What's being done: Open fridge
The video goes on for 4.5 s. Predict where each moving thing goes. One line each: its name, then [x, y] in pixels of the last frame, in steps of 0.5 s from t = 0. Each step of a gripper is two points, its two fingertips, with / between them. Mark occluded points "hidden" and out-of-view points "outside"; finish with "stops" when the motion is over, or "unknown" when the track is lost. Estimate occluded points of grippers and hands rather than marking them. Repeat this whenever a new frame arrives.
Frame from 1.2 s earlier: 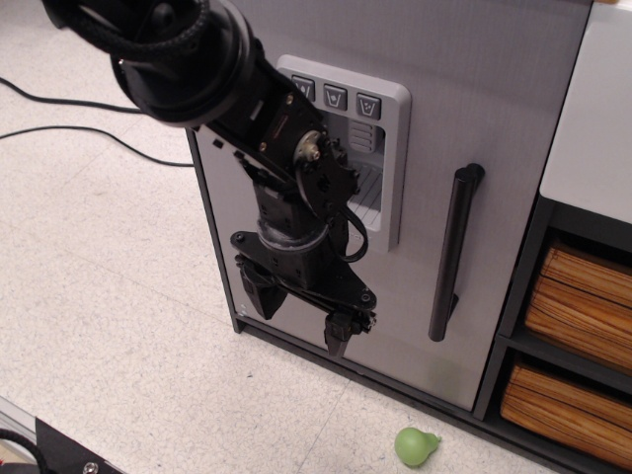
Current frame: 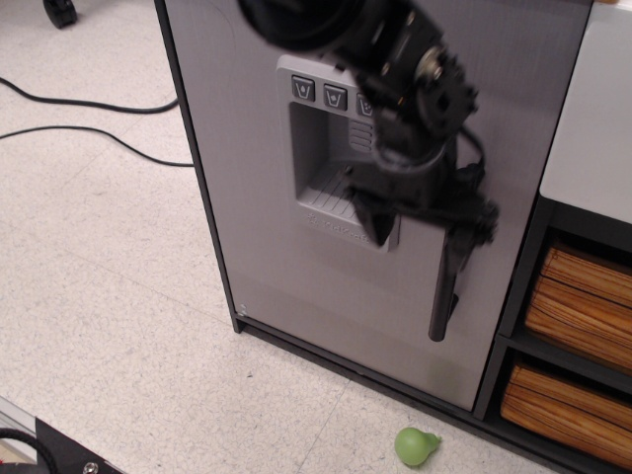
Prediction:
gray toy fridge door: [367, 178] [367, 178] [365, 181] [347, 195] [305, 217] [277, 227] [269, 229] stops
black robot gripper: [380, 245]/[454, 274] [416, 195]/[480, 215] [434, 195]/[473, 208] [403, 232]/[429, 246] [295, 290]/[339, 317] [219, 352]/[284, 391] [221, 414]/[299, 454] [324, 438]/[403, 472] [384, 396]/[460, 434] [355, 312]/[430, 353]

